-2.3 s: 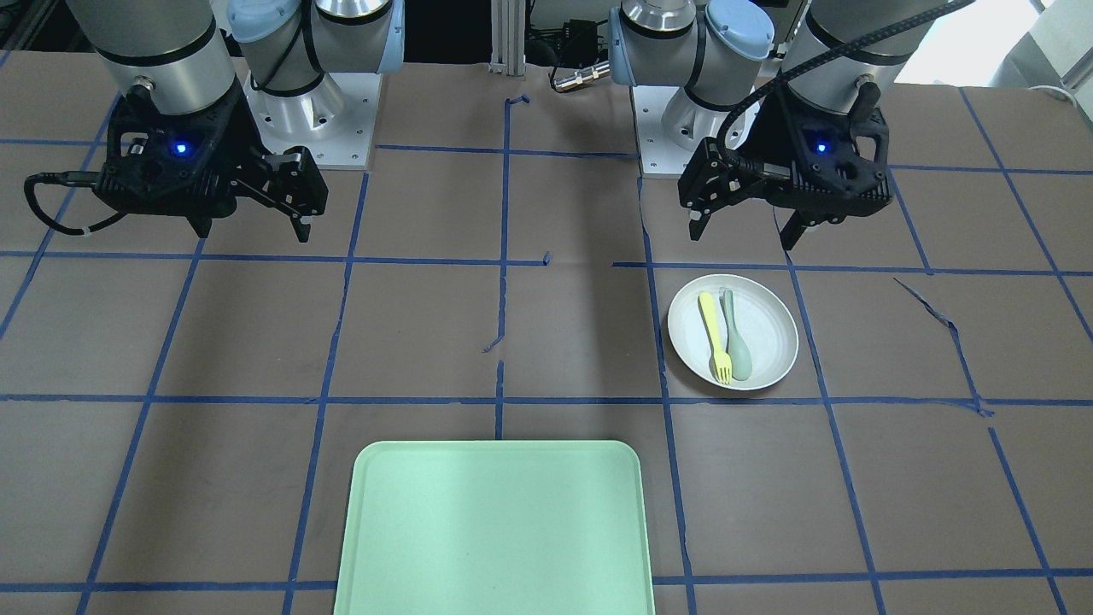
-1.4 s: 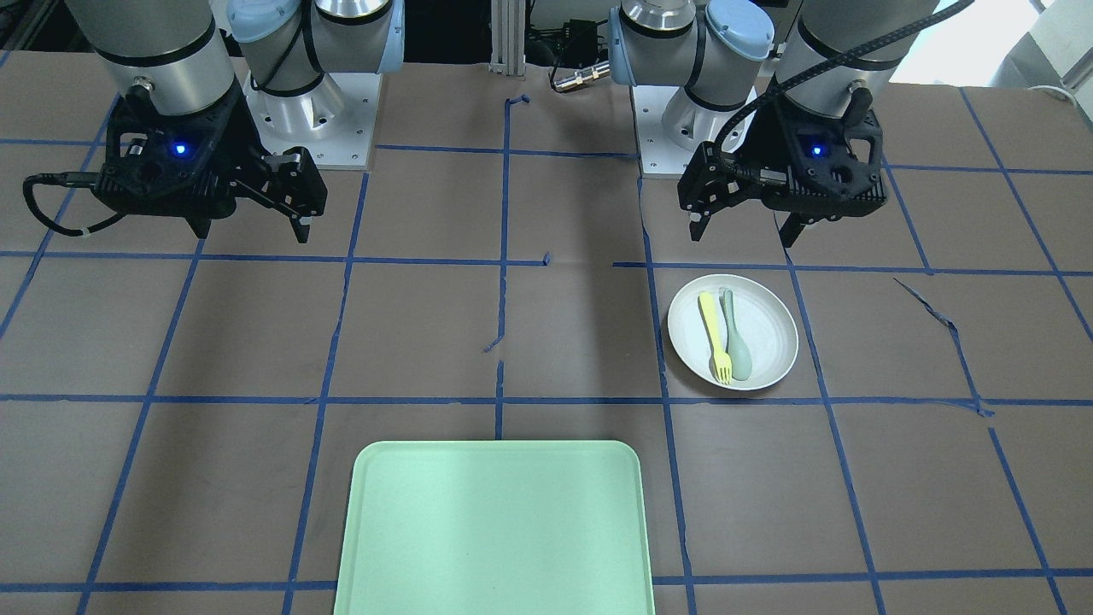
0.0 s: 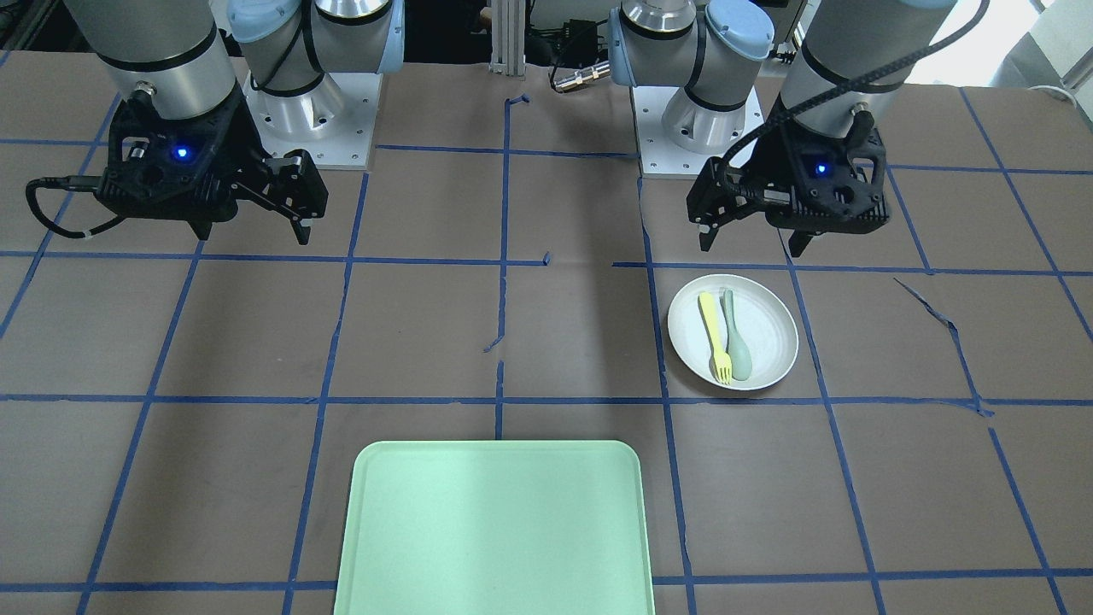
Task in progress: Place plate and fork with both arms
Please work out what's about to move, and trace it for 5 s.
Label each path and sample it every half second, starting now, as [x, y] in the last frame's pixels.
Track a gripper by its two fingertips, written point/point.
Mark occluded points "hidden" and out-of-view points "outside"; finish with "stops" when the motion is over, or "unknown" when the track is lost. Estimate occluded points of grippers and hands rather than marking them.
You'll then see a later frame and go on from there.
white round plate: [733, 331] [733, 331] [733, 331] [736, 331] [684, 377] [631, 423] [582, 466] [535, 508] [488, 548] stops
yellow plastic fork: [714, 337] [714, 337] [714, 336] [717, 335] [669, 381] [619, 428] [573, 472] [528, 514] [483, 555] stops
pale green spoon: [736, 337] [736, 337] [736, 336] [738, 335] [691, 377] [643, 421] [597, 464] [552, 509] [507, 552] stops
robot's left gripper: [788, 252]/[707, 246] [838, 305]/[776, 301] [819, 323]/[776, 320] [802, 329]/[778, 328] [781, 343]/[778, 343] [720, 403]/[718, 402] [600, 527]/[598, 527] [566, 555]/[561, 555] [620, 524]/[567, 520] [700, 367]/[619, 361] [720, 266]/[639, 261]

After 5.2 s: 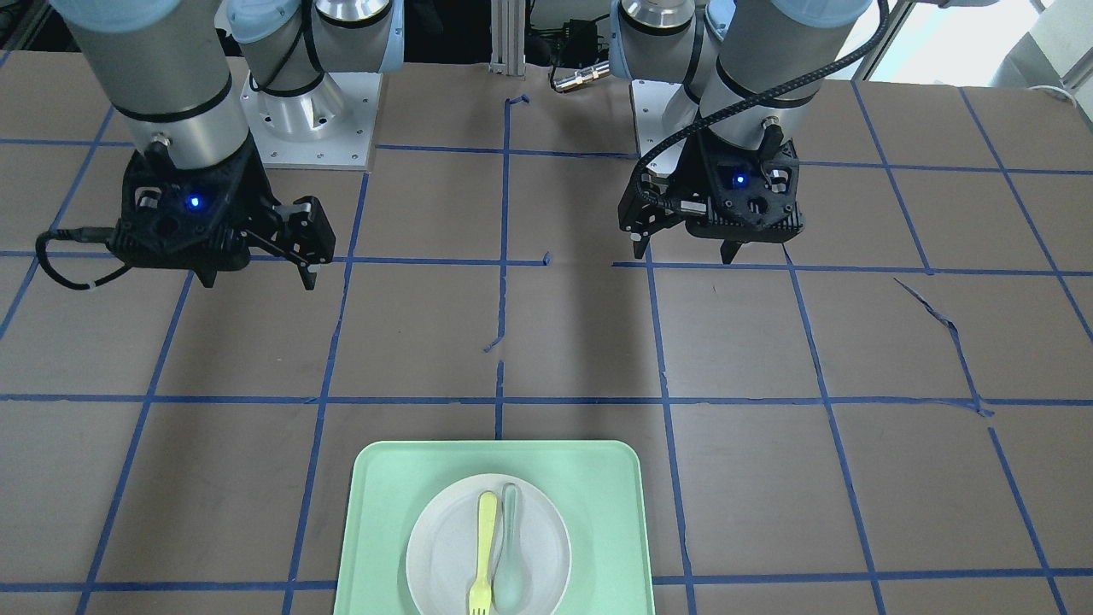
yellow plastic fork: [483, 555] [483, 555] [483, 555] [483, 555] [483, 555] [483, 555] [483, 555] [468, 560] [452, 565] [432, 568] [399, 561]
robot's right gripper: [311, 289]/[219, 287] [396, 452]/[307, 458] [467, 525]/[393, 529] [483, 530]/[426, 532] [492, 526]/[441, 527] [496, 529]/[447, 529] [496, 530]/[450, 530] [489, 529]/[454, 529] [479, 527]/[460, 527] [434, 535]/[416, 536] [373, 534]/[355, 534]

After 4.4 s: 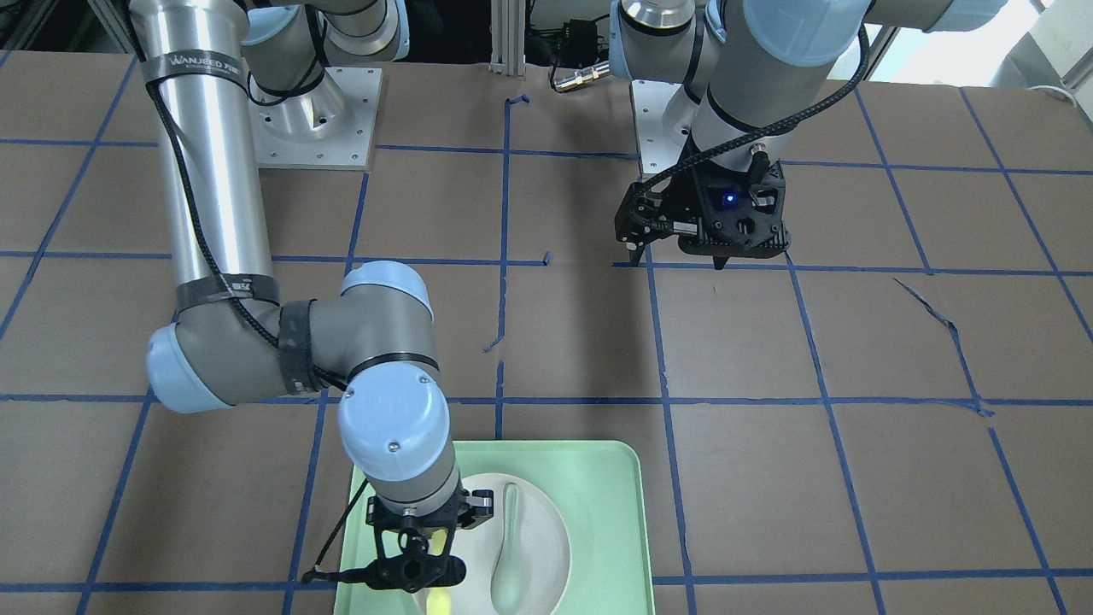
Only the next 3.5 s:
yellow plastic fork: [439, 569] [405, 563] [374, 557] [378, 553] [382, 549] stops
robot's right gripper: [451, 531]/[433, 532] [373, 538]/[355, 538] [390, 518]/[373, 517] [389, 505]/[342, 510] [278, 384]/[184, 387] [251, 221]/[155, 222] [266, 211]/[174, 211] [284, 215]/[196, 217]

